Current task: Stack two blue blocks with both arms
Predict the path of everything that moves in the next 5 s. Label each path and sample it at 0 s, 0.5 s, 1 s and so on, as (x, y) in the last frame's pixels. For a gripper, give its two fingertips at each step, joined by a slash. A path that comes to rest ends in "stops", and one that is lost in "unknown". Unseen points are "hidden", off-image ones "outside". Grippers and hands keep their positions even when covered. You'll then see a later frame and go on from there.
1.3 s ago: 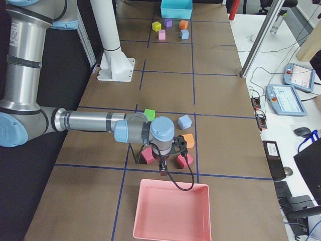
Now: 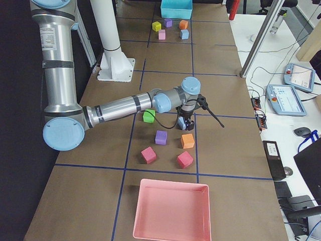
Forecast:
light blue block: (185, 122) (185, 122) (185, 122) (185, 122) (187, 104) (187, 90) (185, 82) (183, 73) (182, 69) stops
robot's right gripper: (180, 113)/(187, 125) (180, 110)/(187, 121) (179, 117)/(186, 127) (180, 119)/(185, 128) (185, 106)/(188, 112) (183, 77)/(183, 83) (181, 65)/(180, 70) (181, 67)/(180, 71) (181, 65)/(181, 72) (188, 58)/(187, 66) (191, 75)/(194, 85)

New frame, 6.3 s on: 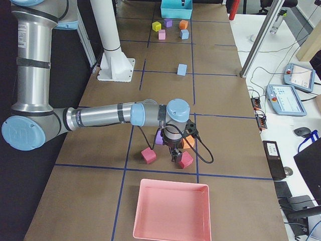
light blue block: (185, 34) (185, 34) (185, 34) (185, 34) (186, 35) (186, 37) (188, 45) (186, 53) (183, 60) (182, 64) (183, 64)
robot's left gripper: (184, 3)/(183, 7) (185, 20)/(186, 24) (185, 29)/(187, 33) (184, 31)/(186, 36) (184, 34)/(185, 37) (188, 36)/(189, 38) (189, 45)/(188, 48) (185, 57)/(184, 61) (182, 62)/(181, 66) stops

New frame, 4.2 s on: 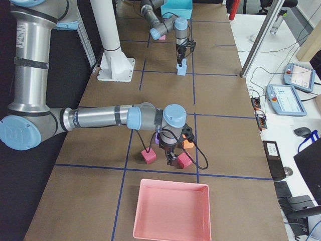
robot's left gripper: (183, 63)/(181, 67) (183, 63)/(181, 68) (186, 60)/(183, 66) (189, 51)/(186, 57) (187, 32)/(184, 37) (187, 5)/(183, 9) outside outside stops

